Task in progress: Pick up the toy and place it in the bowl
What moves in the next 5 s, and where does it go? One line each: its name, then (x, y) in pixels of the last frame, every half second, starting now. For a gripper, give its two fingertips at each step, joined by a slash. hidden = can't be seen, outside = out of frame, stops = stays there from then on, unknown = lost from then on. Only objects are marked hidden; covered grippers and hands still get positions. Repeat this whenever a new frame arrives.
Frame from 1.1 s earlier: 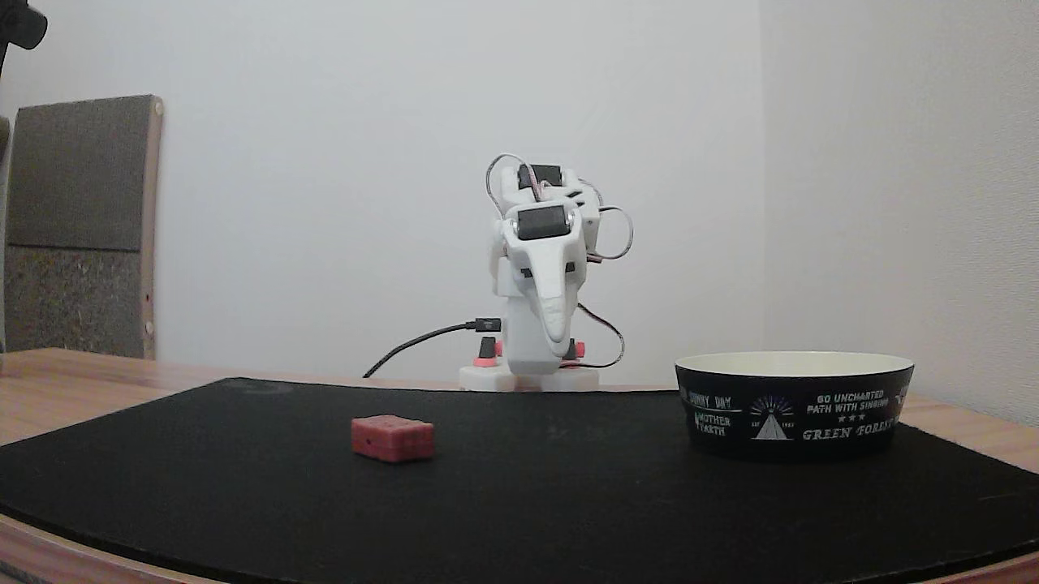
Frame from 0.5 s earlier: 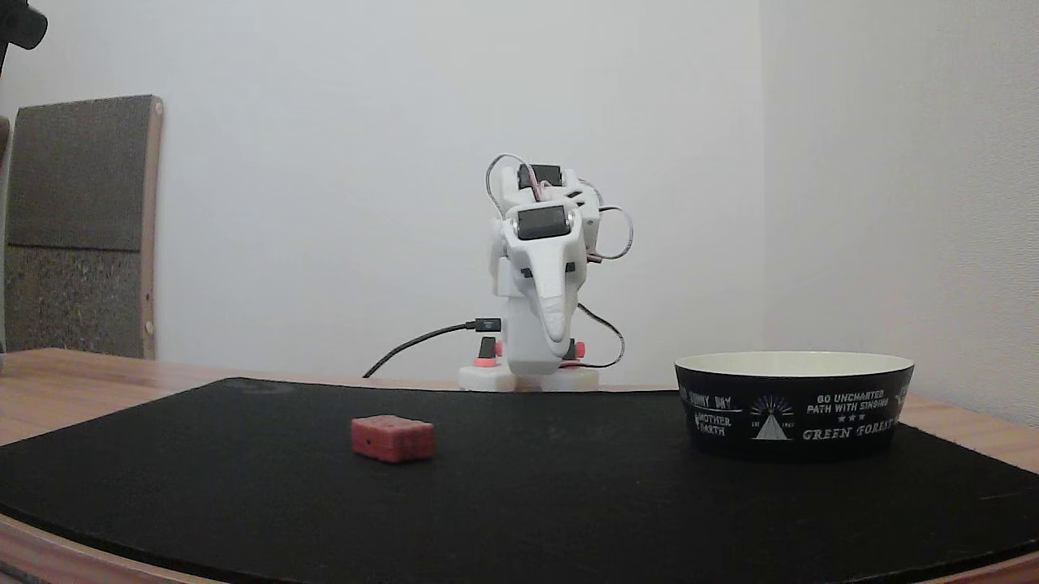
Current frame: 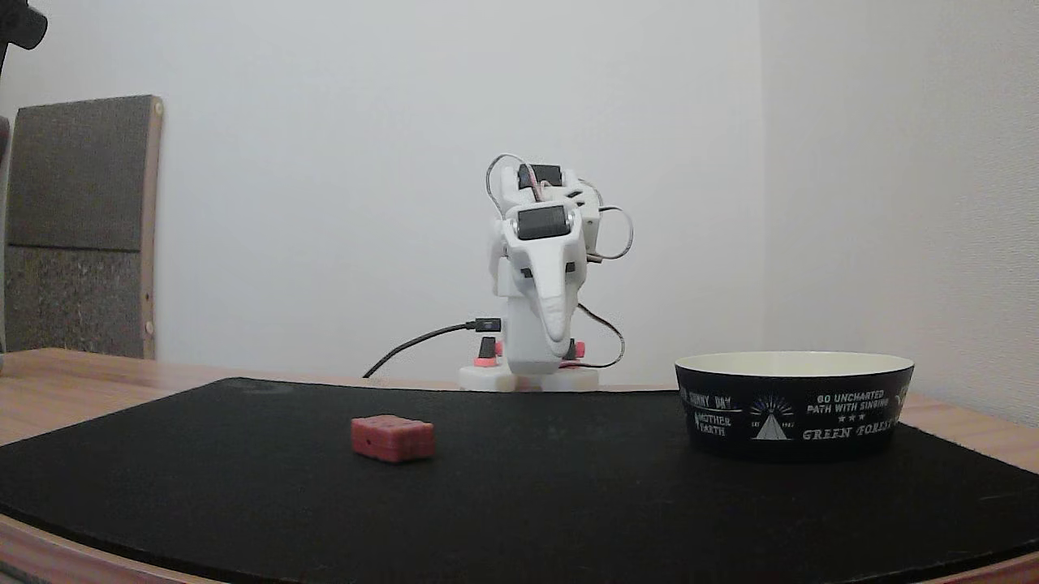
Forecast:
red toy block: (393, 438) (393, 438) (393, 438) (393, 438) (393, 438) (394, 438) (438, 415) (639, 309) (760, 245) hidden hidden
white robot gripper: (557, 339)/(558, 354) (514, 295)/(539, 339) (471, 250)/(520, 324) (358, 261)/(452, 332) (288, 356)/(405, 389) (318, 436)/(418, 439) (412, 433)/(451, 421) (639, 319)/(630, 317) (738, 256)/(707, 261) (647, 270)/(630, 276) (585, 292)/(578, 301)

